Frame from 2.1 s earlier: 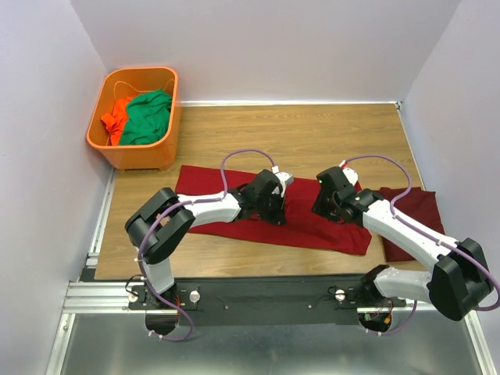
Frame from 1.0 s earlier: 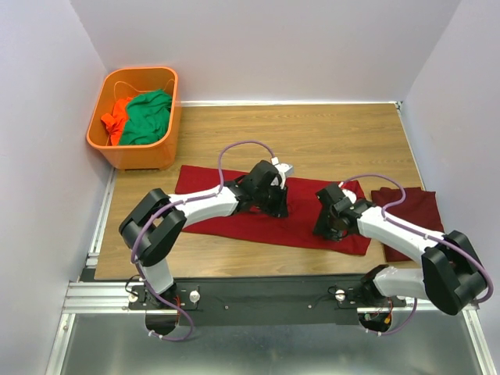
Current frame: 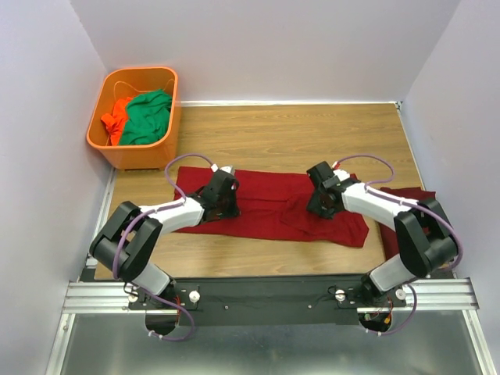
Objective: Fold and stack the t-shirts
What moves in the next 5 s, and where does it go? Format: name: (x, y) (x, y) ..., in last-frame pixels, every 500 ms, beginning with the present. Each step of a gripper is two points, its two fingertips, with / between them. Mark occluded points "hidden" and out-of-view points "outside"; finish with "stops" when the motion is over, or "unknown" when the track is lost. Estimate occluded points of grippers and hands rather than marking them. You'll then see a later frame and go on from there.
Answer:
red t-shirt: (270, 205) (255, 197) (259, 194) (259, 193) (259, 191) (261, 186) (266, 175) stops
robot's left gripper: (240, 212)/(240, 212) (253, 215)/(253, 215) (287, 205)/(287, 205) (289, 192)/(289, 192) (260, 210)/(260, 210) (258, 214)/(258, 214) (268, 207)/(271, 208) (267, 224)/(271, 225) (274, 242)/(277, 243) (278, 244)/(280, 245) (270, 239)/(274, 240)
robot's right gripper: (311, 210)/(321, 215) (294, 156)/(304, 160) (271, 140)/(281, 142) (265, 139)/(276, 140) (278, 149)/(292, 151) (276, 146)/(288, 147) (273, 135)/(289, 137) (289, 162)/(305, 165) (299, 212)/(314, 214) (298, 225)/(313, 227) (298, 226)/(312, 228)

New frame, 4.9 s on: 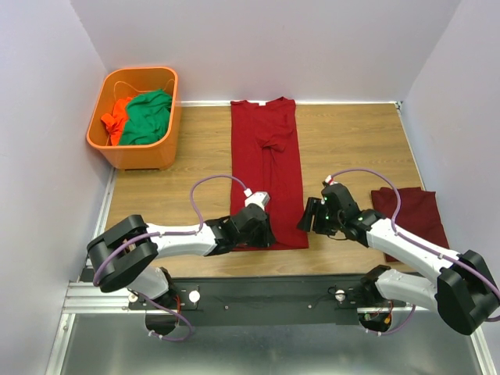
robot's left gripper: (272, 239)/(275, 240) (268, 237)/(272, 238) (271, 238)/(272, 238) (279, 239)/(279, 239) (274, 247)/(274, 247) (268, 243)/(271, 244) (235, 249)/(242, 247) (231, 244)/(240, 240) (227, 235)/(236, 232) (230, 243)/(237, 240) (234, 247)/(240, 245)
robot's right gripper: (298, 225)/(312, 228) (297, 227)/(311, 229) (297, 228)/(311, 230) (299, 228)/(313, 230) (300, 229)/(314, 231) (299, 240)/(312, 243) (296, 244)/(304, 247) (301, 249)/(301, 249) (309, 248)/(309, 248) (313, 246)/(313, 246) (313, 244)/(313, 244)

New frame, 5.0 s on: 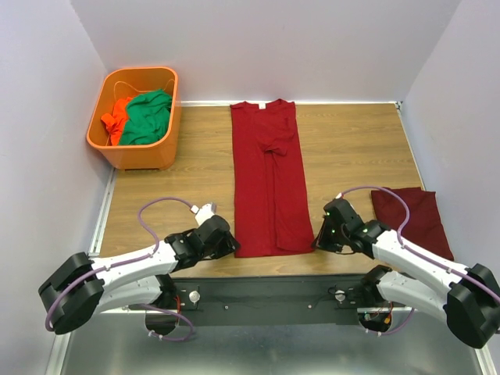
red t-shirt: (270, 180) (270, 179) (268, 162) (268, 153) (268, 150) (268, 148) (268, 147) (268, 147) (269, 148) (272, 151) (272, 151)
robot's left gripper: (234, 247)/(239, 245) (242, 245)/(242, 245) (245, 193)/(245, 193) (244, 162)/(244, 162) (243, 152)/(243, 152) (242, 148)/(242, 148) (235, 149)/(239, 146) (238, 150)/(238, 150) (251, 177)/(251, 177) (246, 184)/(246, 184) (238, 188)/(242, 186)
robot's right gripper: (313, 244)/(313, 244) (309, 239)/(309, 239) (295, 200)/(295, 200) (296, 164)/(296, 164) (296, 155)/(296, 155) (302, 148)/(302, 148) (298, 144)/(298, 145) (294, 145)/(305, 150) (290, 179)/(299, 183) (301, 189)/(308, 193) (305, 193)/(313, 196)

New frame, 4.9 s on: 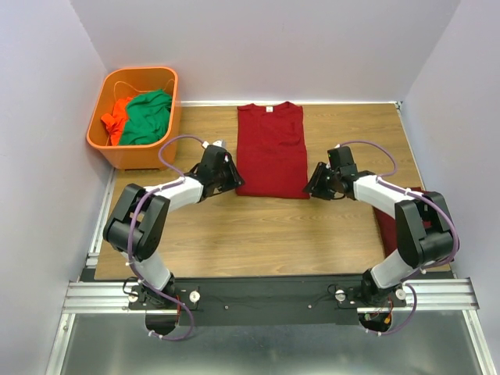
red t-shirt: (272, 151) (272, 151) (272, 151) (276, 165) (278, 182) (278, 187) (278, 172) (278, 161) (278, 159) (281, 178) (281, 206)
robot's left gripper: (240, 183)/(244, 182) (237, 192)/(241, 190) (241, 190)/(241, 190) (241, 201)/(241, 201) (245, 229)/(245, 229) (246, 227)/(246, 227) (251, 180)/(251, 180) (255, 135)/(255, 135) (252, 142)/(252, 142) (250, 168)/(250, 168) (249, 192)/(249, 192)
robot's right gripper: (304, 190)/(312, 194) (306, 196)/(313, 199) (308, 196)/(308, 196) (311, 212)/(311, 212) (316, 236)/(316, 236) (319, 230)/(319, 230) (319, 181)/(319, 181) (311, 140)/(311, 140) (301, 139)/(301, 139) (305, 159)/(305, 159) (311, 187)/(311, 187)

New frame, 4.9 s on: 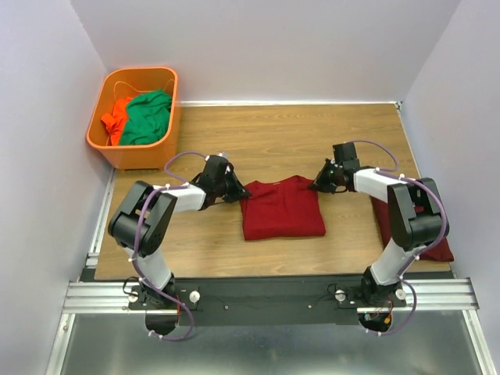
red t-shirt: (282, 209) (278, 198) (274, 187) (272, 179) (273, 178) (273, 178) (273, 178) (273, 178) (274, 178) (276, 179) (279, 179)
robot's left gripper: (250, 193)/(250, 193) (247, 182)/(247, 182) (236, 165)/(236, 165) (227, 148)/(237, 143) (250, 152)/(250, 152) (238, 151)/(238, 151) (235, 146)/(235, 146) (270, 160)/(270, 160) (277, 193)/(277, 193) stops
robot's right gripper: (311, 186)/(311, 186) (313, 174)/(313, 174) (309, 154)/(309, 154) (301, 139)/(311, 146) (291, 154)/(299, 159) (290, 171)/(297, 175) (298, 167)/(306, 172) (303, 168)/(317, 176) (302, 172)/(316, 179) (296, 173)/(307, 178) (304, 177)/(304, 177)

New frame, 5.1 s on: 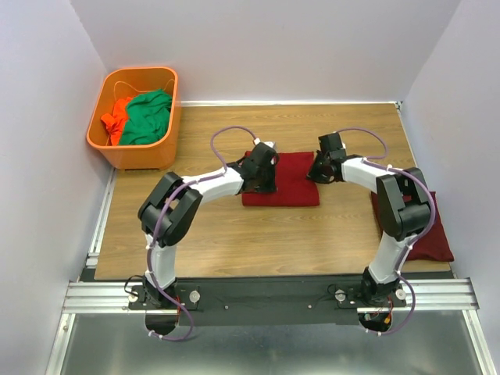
red t-shirt: (280, 179) (313, 169) (352, 171) (377, 178) (391, 182) (398, 185) (403, 188) (406, 201) (408, 215) stops
robot's left gripper: (276, 188)/(276, 188) (274, 165)/(274, 165) (276, 165)/(276, 165) (279, 164)/(279, 164) (279, 165)/(279, 165) (280, 166)/(280, 166) (281, 166)/(281, 166) (284, 168)/(284, 168) (288, 169)/(288, 169) (283, 164)/(283, 164) (247, 159)/(247, 159)
robot's right gripper: (309, 178)/(309, 178) (345, 171)/(345, 171) (387, 172)/(387, 172) (414, 182)/(414, 182) (427, 179)/(427, 179) (434, 178)/(434, 178) (440, 178)/(440, 178) (443, 189)/(443, 189) (435, 182)/(448, 208) (373, 155)/(392, 174) (284, 165)/(307, 171)

